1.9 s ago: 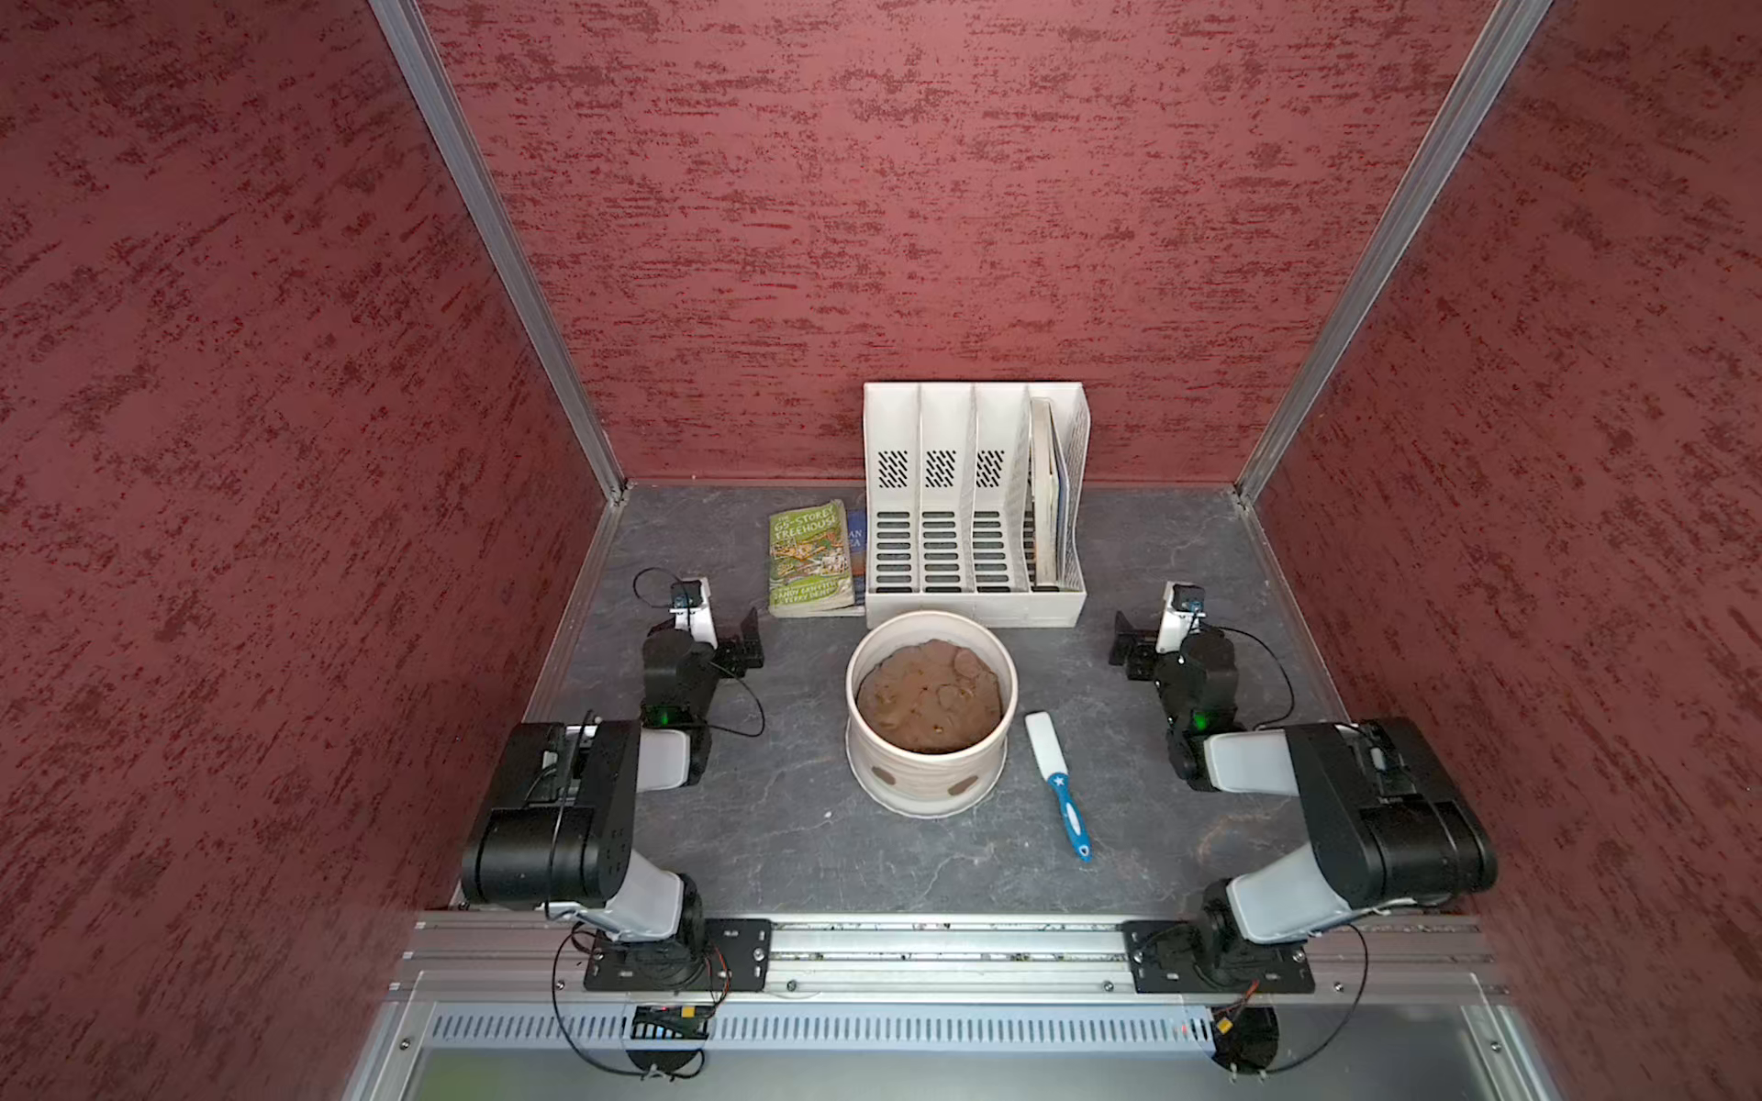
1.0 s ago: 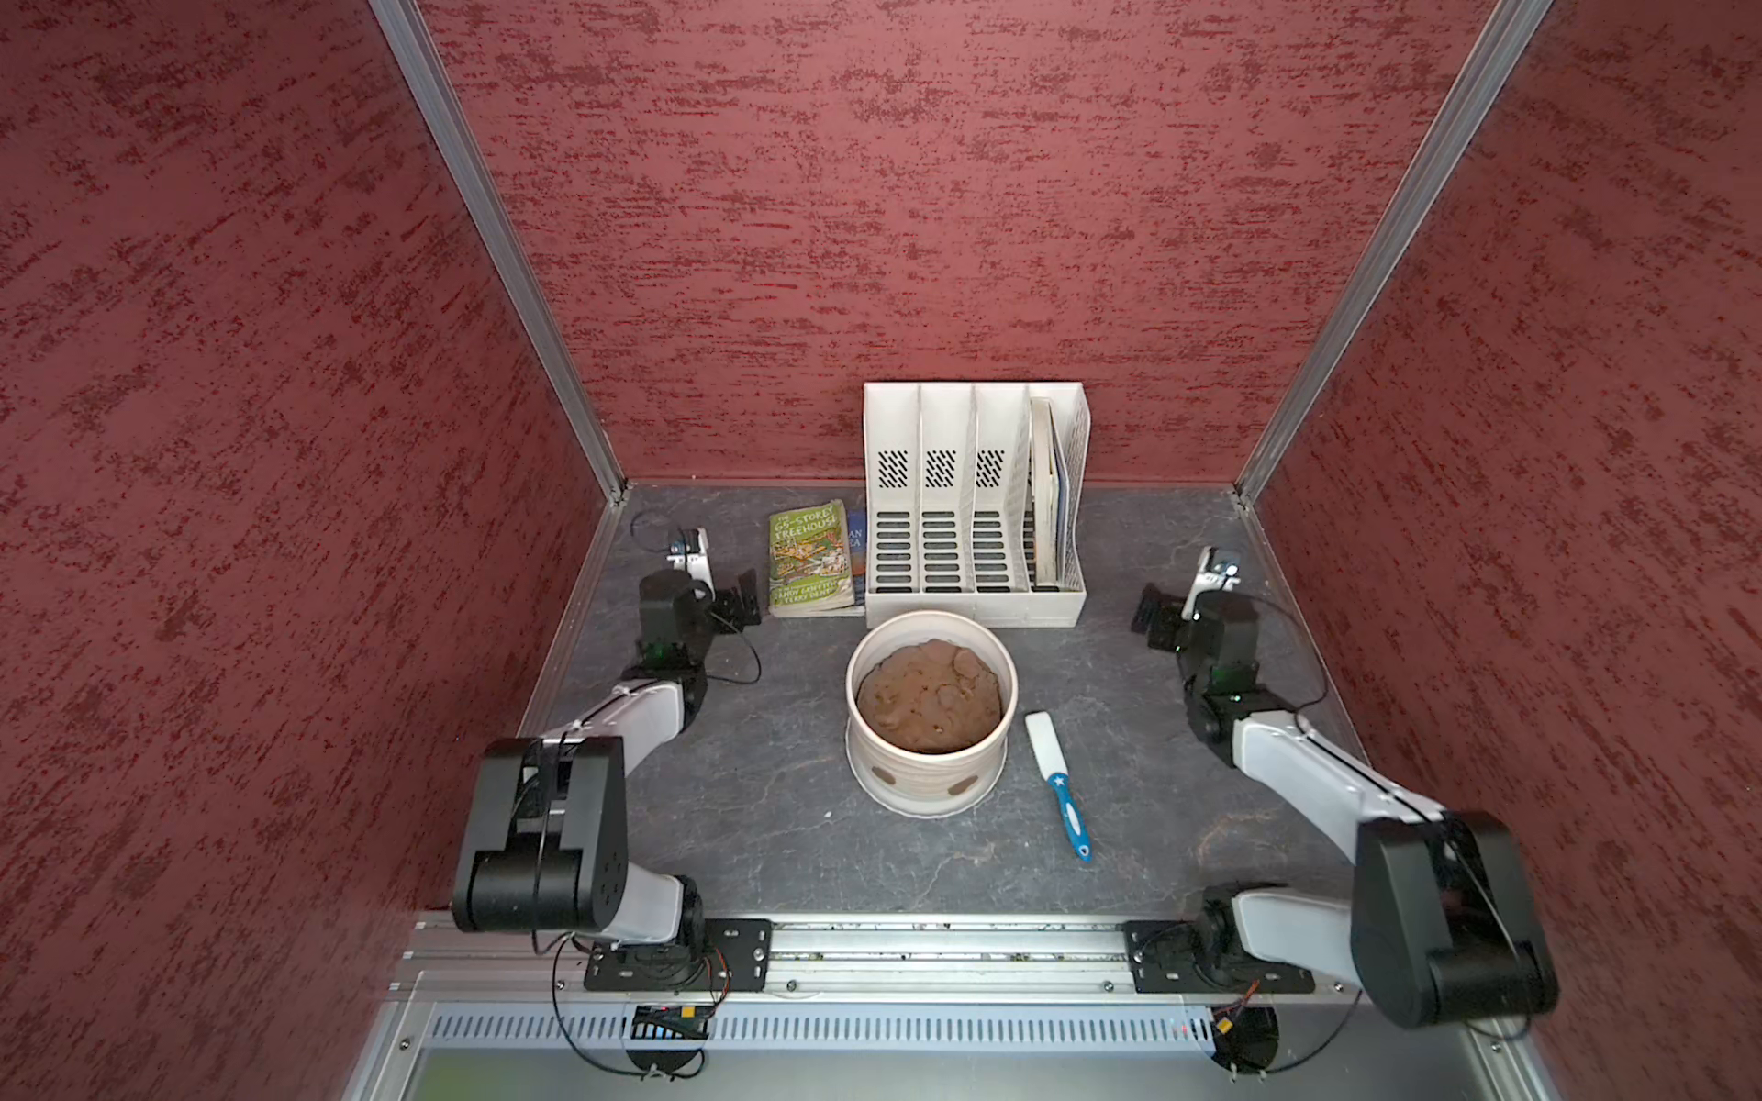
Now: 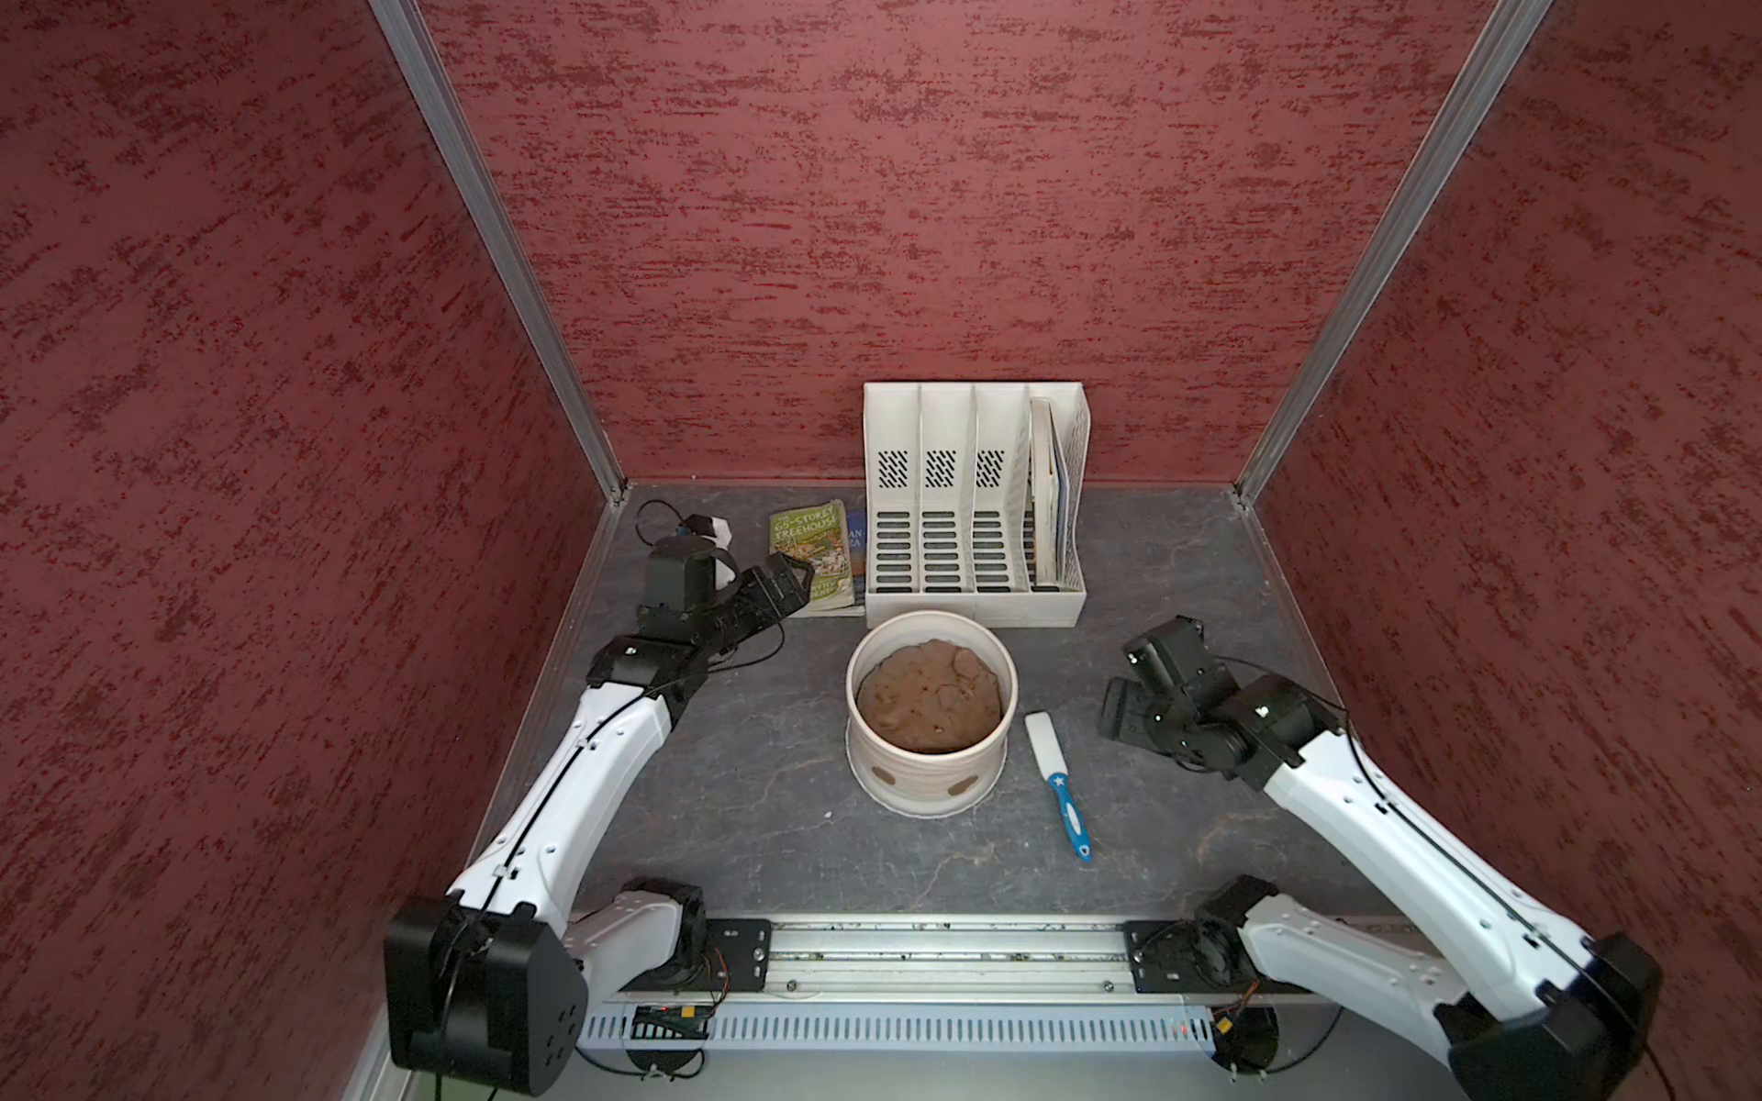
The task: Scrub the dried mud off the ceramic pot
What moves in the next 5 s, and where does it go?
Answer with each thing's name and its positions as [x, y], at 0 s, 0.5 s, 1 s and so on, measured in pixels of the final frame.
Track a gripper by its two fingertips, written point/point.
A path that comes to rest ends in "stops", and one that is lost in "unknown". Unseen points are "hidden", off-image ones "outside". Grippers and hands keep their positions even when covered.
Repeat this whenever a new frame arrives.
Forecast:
white brush with blue handle: [1057, 782] [1057, 782] [1058, 782] [1069, 766] [1071, 679] [963, 590] [924, 602] [916, 600] [901, 600] stops
robot's left gripper: [759, 600]/[812, 569] [832, 574]/[902, 578] [795, 582]/[866, 577] [796, 585]/[865, 578] [836, 567]/[894, 565] [920, 526]/[933, 544] [937, 532]/[937, 546] [927, 523]/[930, 523] [882, 554]/[890, 539] stops
robot's right gripper: [1108, 708]/[1177, 724] [1059, 802]/[1118, 798] [1053, 824]/[1092, 821] [1073, 821]/[1094, 820] [1072, 711]/[1092, 711] [944, 665]/[955, 655] [922, 678]/[930, 666] [913, 665]/[946, 639] [894, 645]/[949, 615] [911, 625]/[939, 613] [915, 634]/[925, 629]

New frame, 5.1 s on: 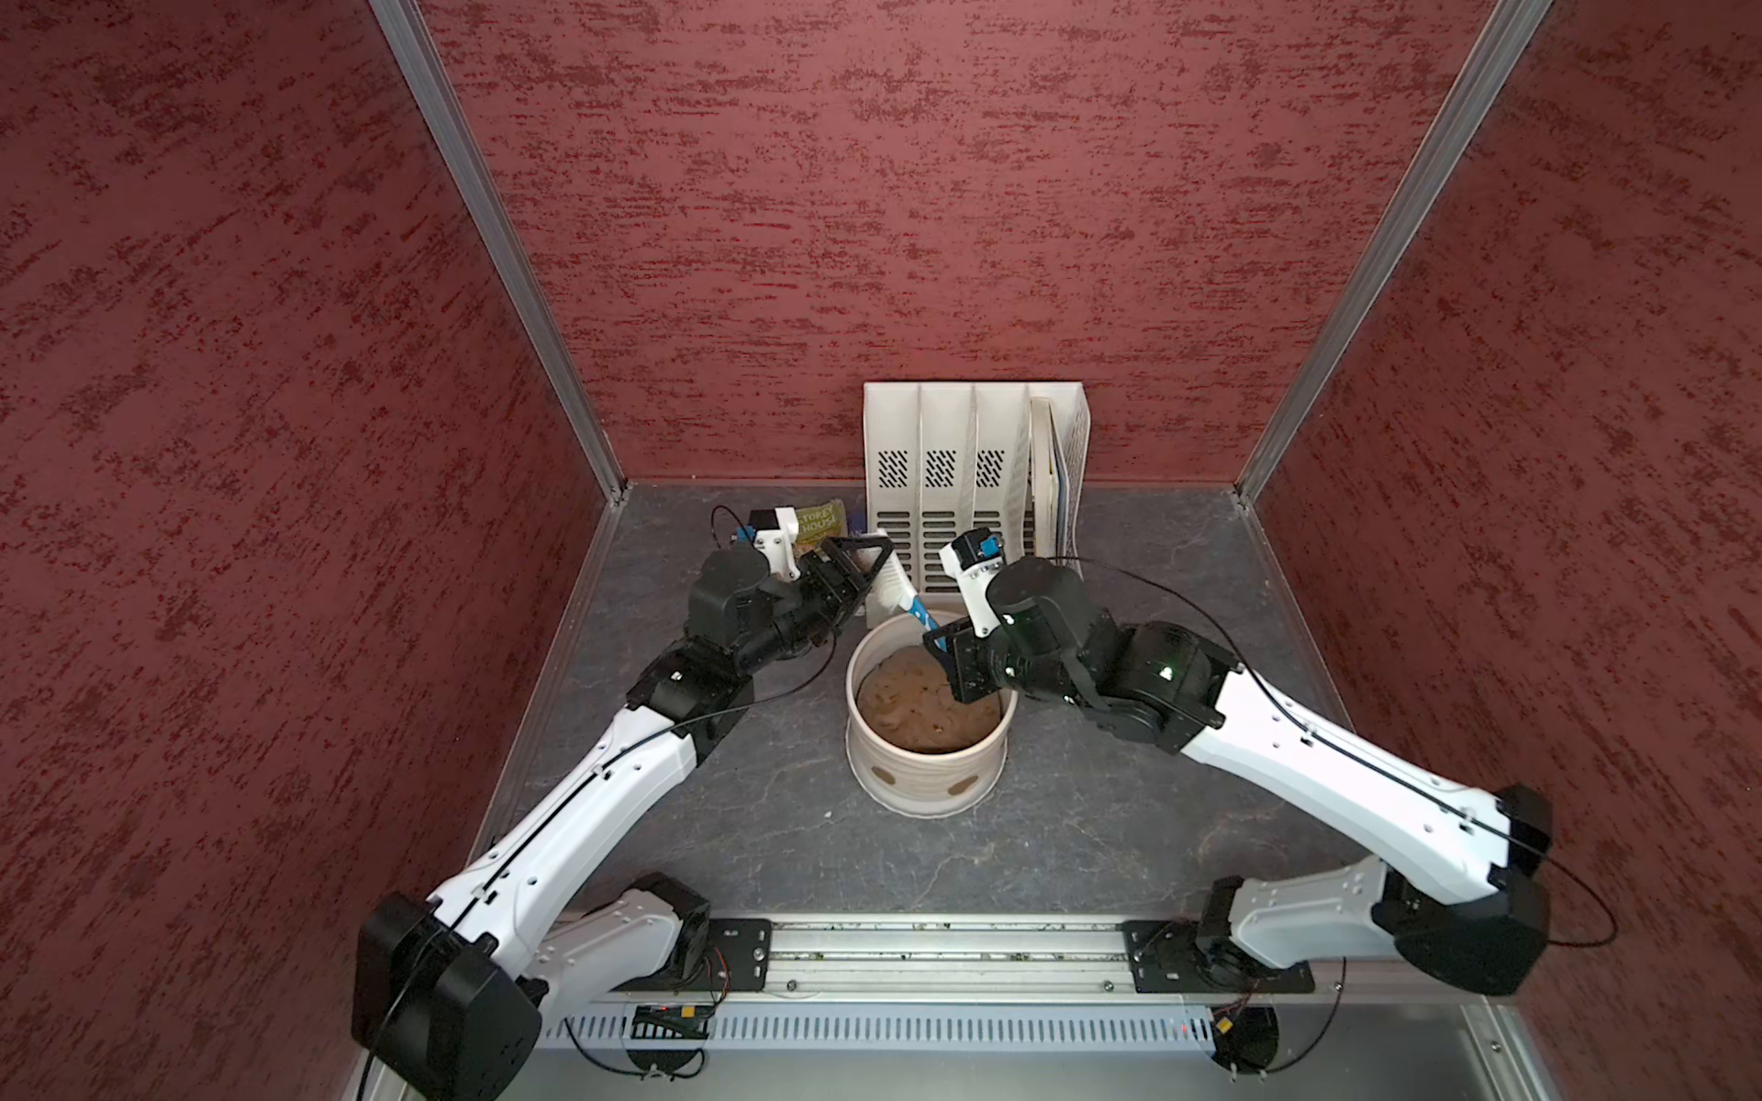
white brush with blue handle: [911, 603] [1068, 674] [1094, 753] [1073, 760] [1052, 768] [1041, 773] [1036, 776] [1032, 769] [1040, 760] [1073, 758] [1051, 783]
robot's left gripper: [870, 575]/[890, 544] [836, 614]/[879, 612] [847, 633]/[874, 636] [840, 628]/[881, 627] [851, 638]/[888, 637] [854, 650]/[886, 648] [857, 651]/[883, 650] stops
robot's right gripper: [929, 633]/[939, 629] [1098, 714]/[1111, 714] [1106, 788]/[1118, 788] [1075, 809]/[1088, 808] [1063, 810]/[1076, 809] [1051, 809]/[1064, 808] [1045, 813]/[1058, 812] [1037, 806]/[1049, 806] [1029, 792]/[1041, 792] [1076, 780]/[1088, 781] [1047, 821]/[1059, 820]

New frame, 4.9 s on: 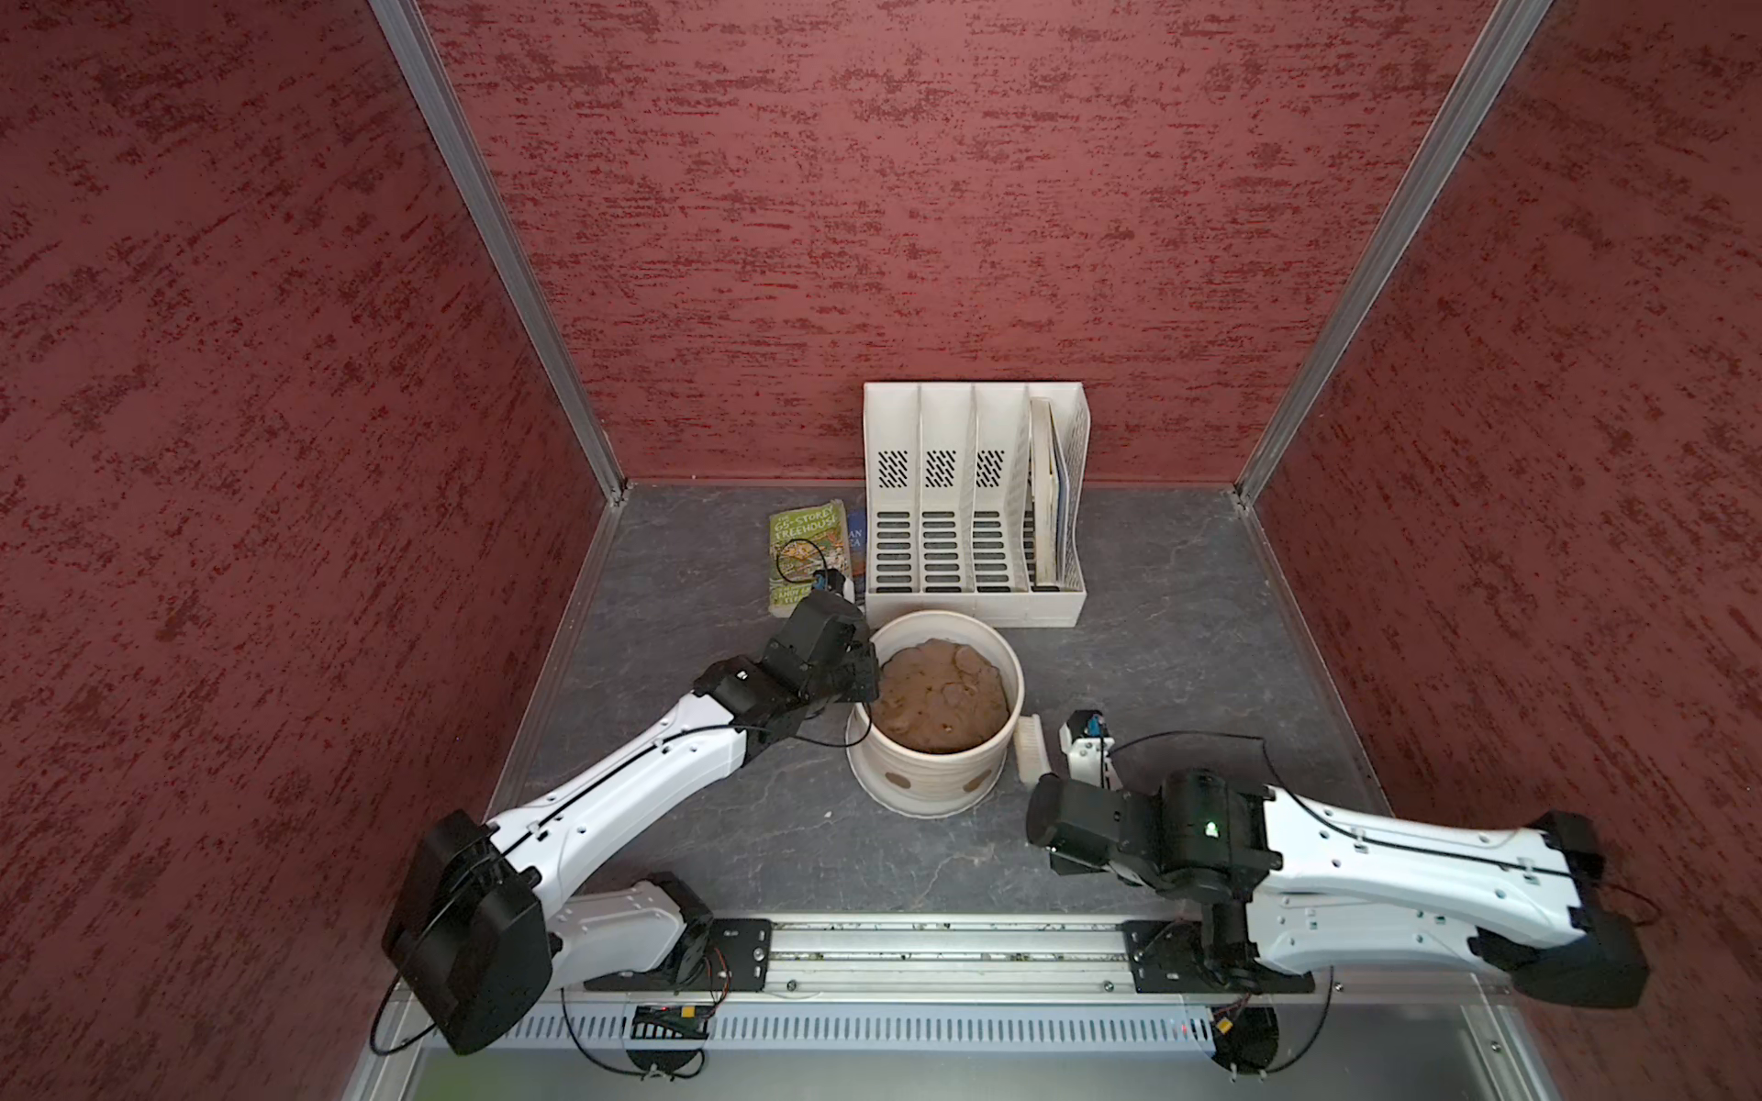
white brush with blue handle: [1046, 784] [1068, 776] [1090, 768] [1076, 763] [1063, 757] [1055, 755] [1056, 757] [1057, 759] [1060, 765] [1054, 775] [1032, 781]
robot's left gripper: [861, 659]/[872, 659] [861, 659]/[872, 659] [859, 661]/[870, 661] [835, 645]/[887, 638] [862, 629]/[896, 626] [864, 642]/[879, 642] [847, 650]/[889, 647] [869, 626]/[905, 623] [874, 639]/[884, 639] [860, 650]/[869, 649] [848, 660]/[856, 660]
robot's right gripper: [1053, 819]/[1065, 818] [1040, 803]/[1051, 803] [1089, 796]/[1101, 797] [1073, 783]/[1085, 783] [1054, 785]/[1065, 785] [1053, 784]/[1065, 784] [1049, 789]/[1060, 789] [1055, 789]/[1066, 790] [1063, 791]/[1074, 791] [1059, 815]/[1071, 814] [1036, 816]/[1048, 814]

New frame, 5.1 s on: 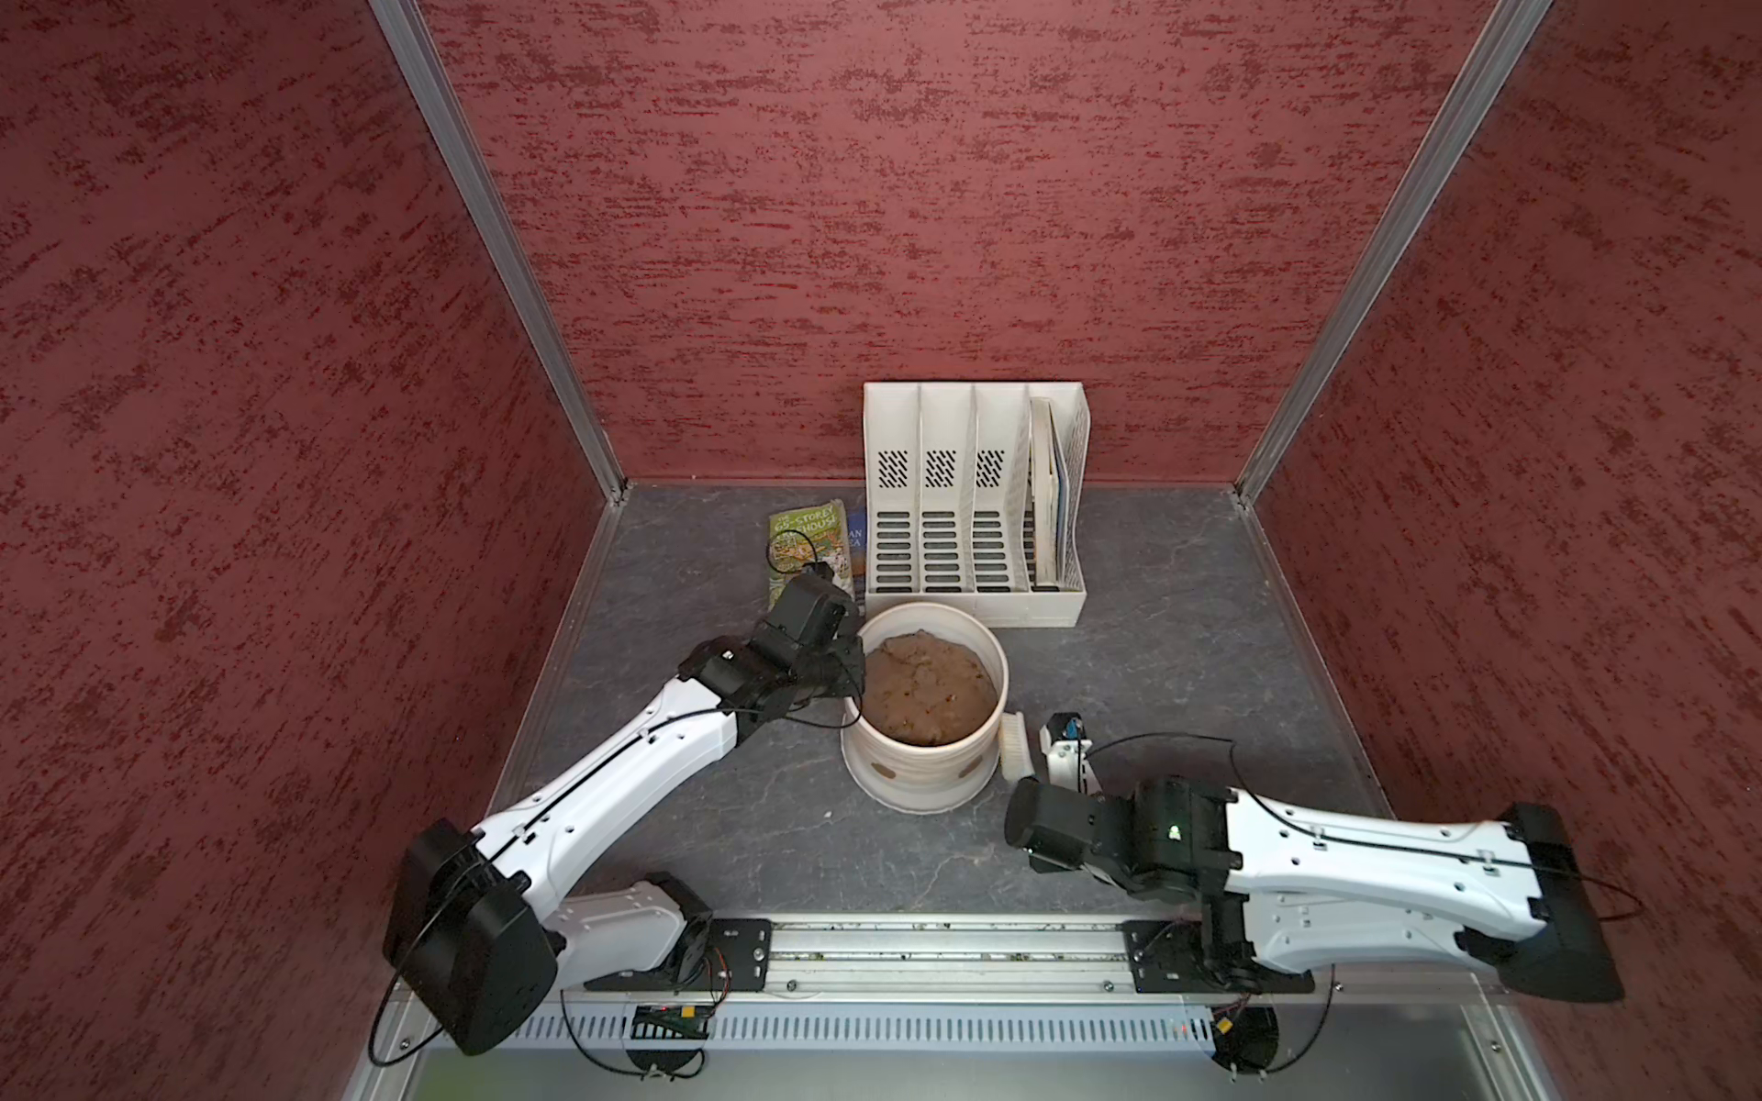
white brush with blue handle: [1027, 782] [1024, 779] [1035, 754] [1070, 756] stops
robot's left gripper: [848, 660]/[856, 660] [851, 660]/[859, 661] [854, 659]/[862, 660] [859, 665]/[867, 667] [863, 646]/[905, 652] [864, 634]/[898, 637] [855, 653]/[867, 654] [834, 655]/[874, 657] [856, 638]/[899, 639] [863, 643]/[871, 644] [838, 665]/[847, 665]
robot's right gripper: [1033, 818]/[1045, 817] [1031, 811]/[1043, 809] [1035, 780]/[1046, 779] [1080, 783]/[1091, 785] [1069, 777]/[1080, 778] stops

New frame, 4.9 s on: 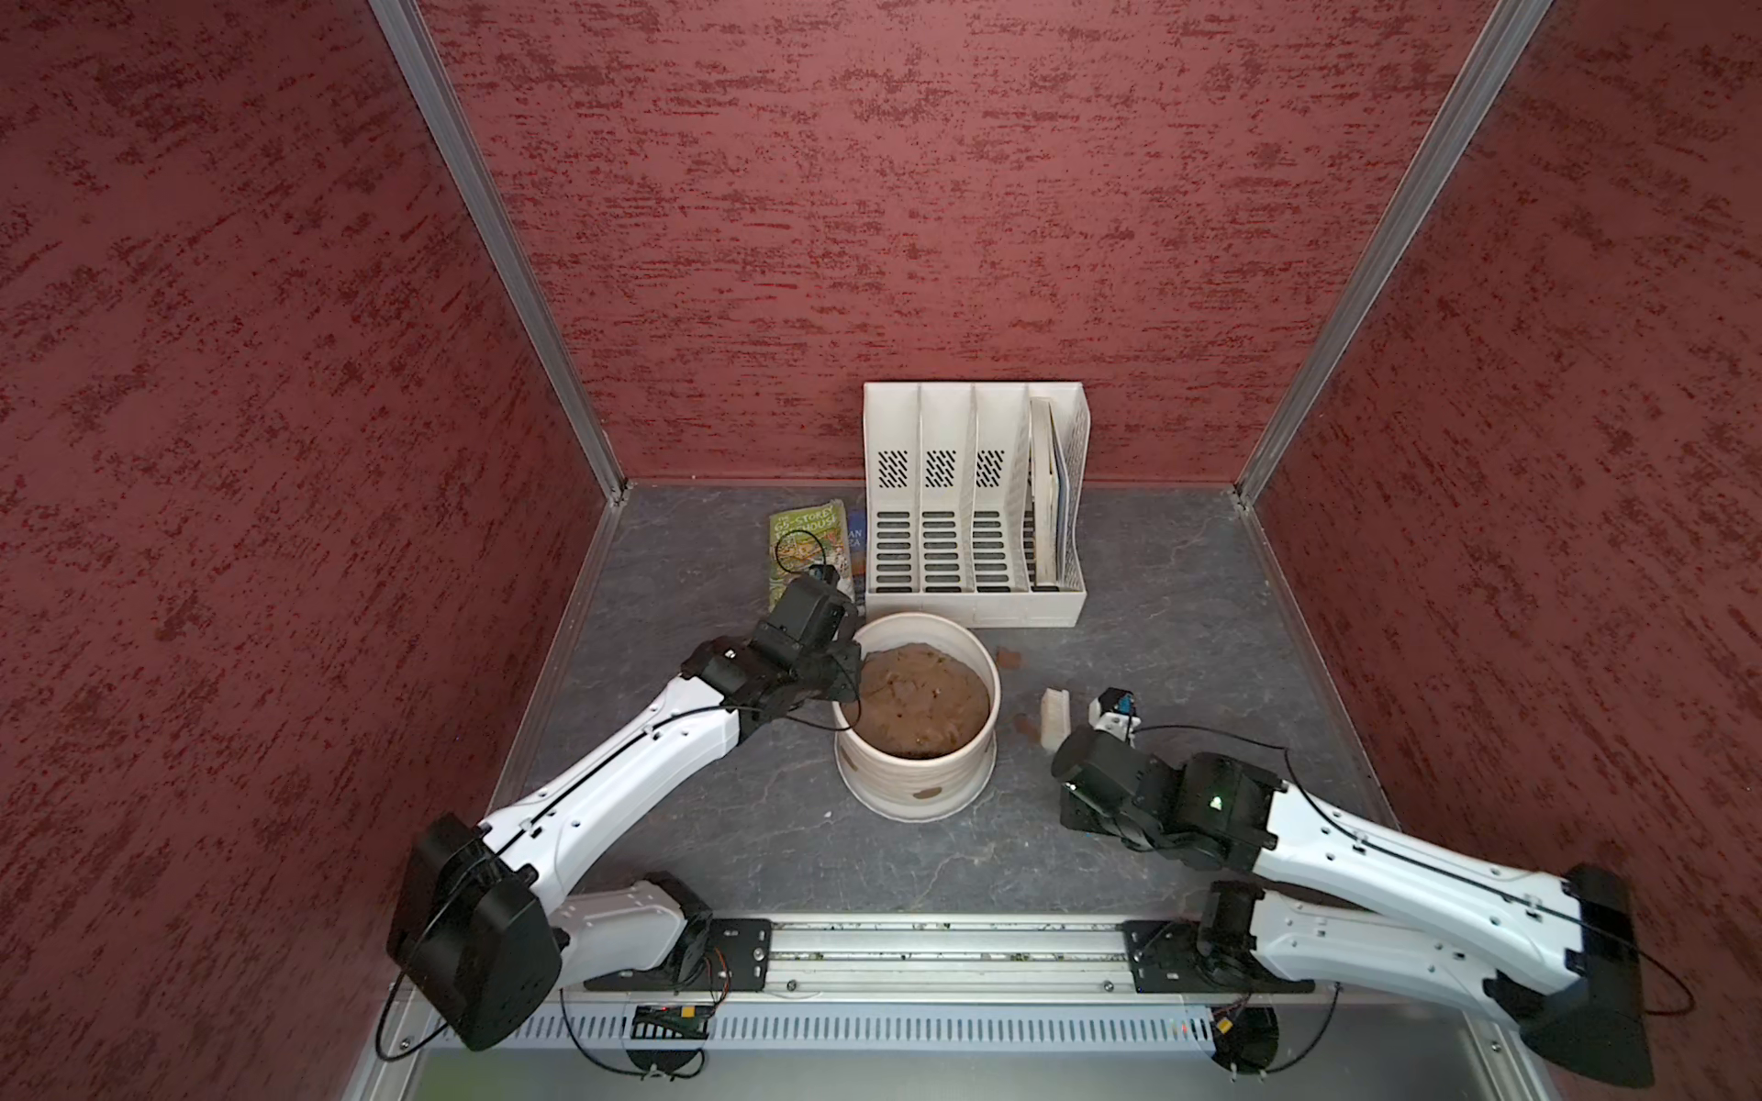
white brush with blue handle: [1065, 757] [1057, 762] [1052, 757] [1049, 757] [1046, 757] [1043, 757] [1032, 771] stops
robot's right gripper: [1066, 787]/[1077, 788] [1059, 794]/[1070, 795] [1053, 789]/[1065, 789] [1044, 785]/[1056, 785] [1041, 782]/[1052, 782] [1043, 791]/[1054, 791] [1032, 809]/[1043, 808] [1018, 810]/[1029, 809] [1045, 768]/[1057, 769] [1035, 797]/[1046, 795] [1030, 797]/[1041, 795]

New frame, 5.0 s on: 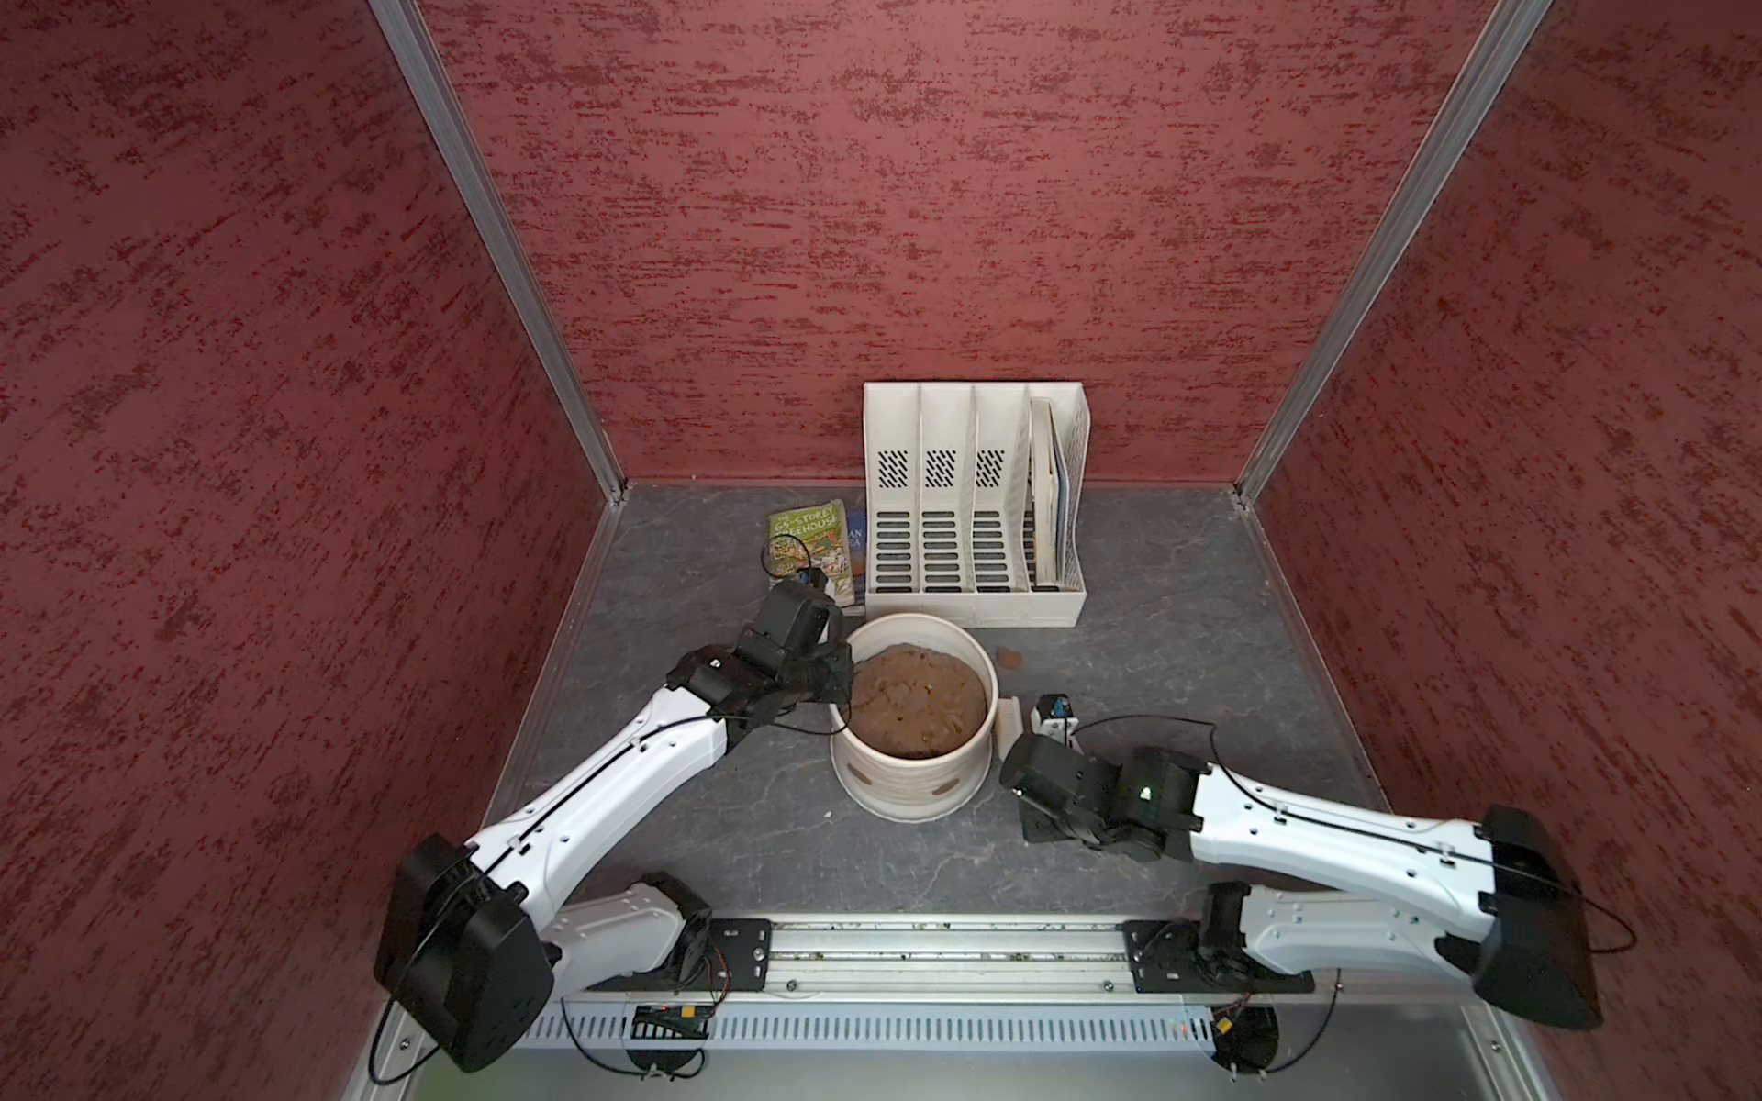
white brush with blue handle: [1024, 765] [1054, 746] [1049, 749] [1041, 754] [1041, 754] [1031, 766] [1029, 772] [1037, 767] [1032, 771] [1006, 784] [997, 798]
robot's right gripper: [1030, 797]/[1041, 795] [1056, 778]/[1067, 778] [1048, 785]/[1059, 784] [1041, 791]/[1052, 790] [1042, 790]/[1053, 789] [1036, 805]/[1047, 804] [1031, 810]/[1042, 808] [1038, 808]/[1050, 807] [1041, 807]/[1053, 806] [1003, 823]/[1015, 821] [1000, 842]/[1011, 840]

